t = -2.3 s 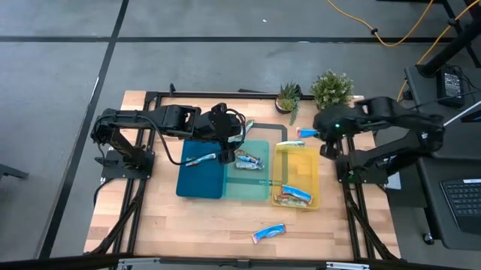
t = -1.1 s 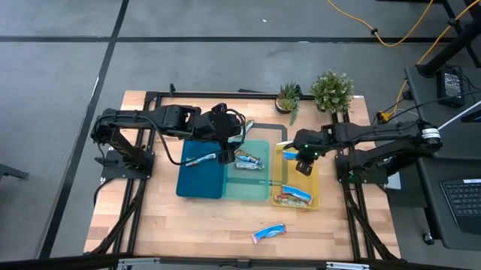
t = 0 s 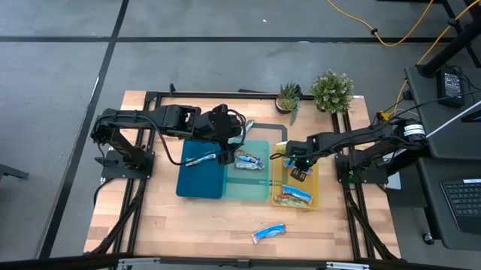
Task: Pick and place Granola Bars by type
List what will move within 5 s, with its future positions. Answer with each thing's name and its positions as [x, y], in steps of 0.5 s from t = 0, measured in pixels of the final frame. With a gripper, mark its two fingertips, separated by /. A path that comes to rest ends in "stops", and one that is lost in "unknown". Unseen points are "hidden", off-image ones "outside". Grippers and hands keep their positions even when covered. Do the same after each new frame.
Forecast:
robot's right gripper: [297, 167]/[298, 166] [297, 169]/[299, 165] [293, 168]/[296, 163] [301, 170]/[303, 165] [310, 181]/[308, 173] [305, 214]/[299, 206] [294, 224]/[287, 216] [269, 238]/[263, 220] [268, 244]/[265, 227] [266, 239]/[264, 225] [267, 236]/[266, 231]

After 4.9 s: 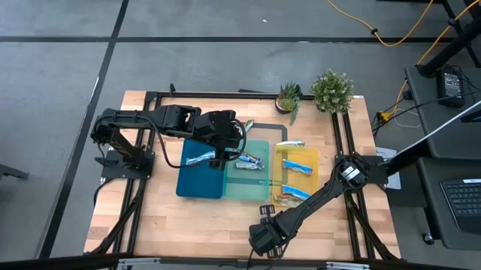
blue granola bar: hidden hidden hidden hidden [285, 201] [292, 180] [307, 151] [323, 125] [323, 118] [318, 134] [307, 152]
robot's right gripper: [266, 236]/[265, 229] [272, 231]/[272, 229] [273, 222]/[273, 219] [276, 217]/[276, 215] [283, 203]/[283, 201] [289, 182]/[289, 180] [300, 155]/[300, 153] [318, 125]/[319, 122] [318, 117]/[318, 114] [316, 135]/[316, 133] [304, 154]/[304, 153]

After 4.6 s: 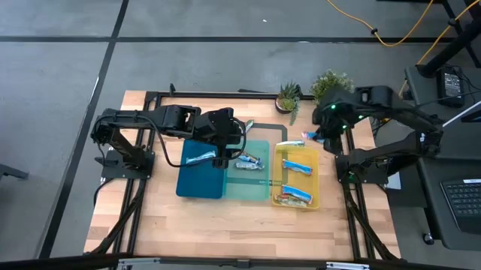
blue granola bar: [316, 138] [305, 156] [301, 163] [298, 169] [298, 171] [298, 173] [296, 177] stops
robot's left gripper: [243, 136]/[242, 150] [243, 136]/[242, 150] [243, 136]/[242, 150] [243, 136]/[242, 150] [243, 136]/[242, 150] [244, 136]/[243, 149] [246, 134]/[245, 148] [243, 123]/[246, 136] [240, 111]/[245, 123] [240, 101]/[243, 113] [238, 92]/[241, 104]
robot's right gripper: [314, 139]/[314, 138] [303, 156]/[303, 155] [295, 169]/[295, 167] [293, 173]/[293, 171] [295, 175]/[295, 174] [296, 177]/[297, 175] [291, 177]/[292, 173] [282, 167]/[283, 160] [280, 140]/[281, 136] [306, 127]/[306, 127] [322, 135]/[322, 135]

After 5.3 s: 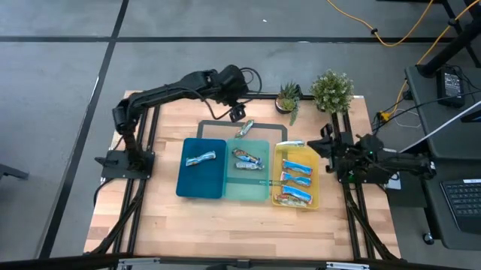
silver and teal granola bar: [244, 130] [244, 130] [244, 130] [244, 130] [244, 130] [244, 130] [245, 129] [251, 121] [250, 116] [246, 113] [244, 115]
robot's left gripper: [241, 97]/[245, 107] [247, 109]/[251, 117] [244, 119]/[248, 127] [245, 122]/[249, 132] [244, 123]/[248, 133] [245, 125]/[248, 130] [247, 128]/[247, 128] [255, 118]/[255, 118] [257, 115]/[257, 116] [250, 110]/[250, 111] [249, 111]/[249, 112]
robot's right gripper: [308, 143]/[308, 143] [302, 154]/[302, 153] stops

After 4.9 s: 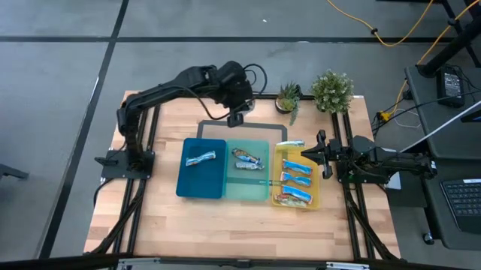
silver and teal granola bar: [243, 110] [244, 134] [249, 148] [251, 167] [251, 174] [250, 178] stops
robot's left gripper: [248, 109]/[249, 110] [250, 133]/[250, 133] [253, 147]/[253, 148] [259, 167]/[259, 167] [258, 175]/[258, 175] [253, 176]/[253, 177] [254, 176]/[254, 178] [253, 172]/[254, 176] [241, 158]/[241, 166] [257, 161]/[256, 169] [257, 169]/[256, 180]

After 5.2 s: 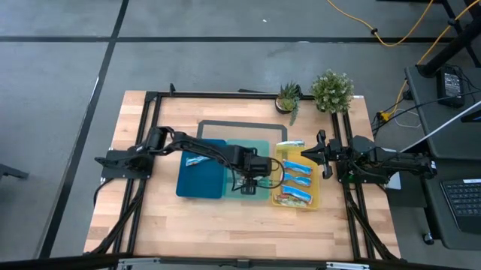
silver and teal granola bar: [251, 180] [251, 180] [235, 158] [220, 136] [210, 138] [204, 156] [200, 170] [198, 173] hidden hidden [202, 175]
robot's left gripper: [255, 169]/[255, 181] [252, 175]/[251, 183] [248, 164]/[248, 165] [227, 132]/[227, 133] [211, 144]/[210, 145] [206, 167]/[206, 168] [205, 172]/[205, 173] [205, 173]/[205, 174] [201, 176]/[201, 177] [199, 174]/[199, 175] [206, 170]/[204, 175]

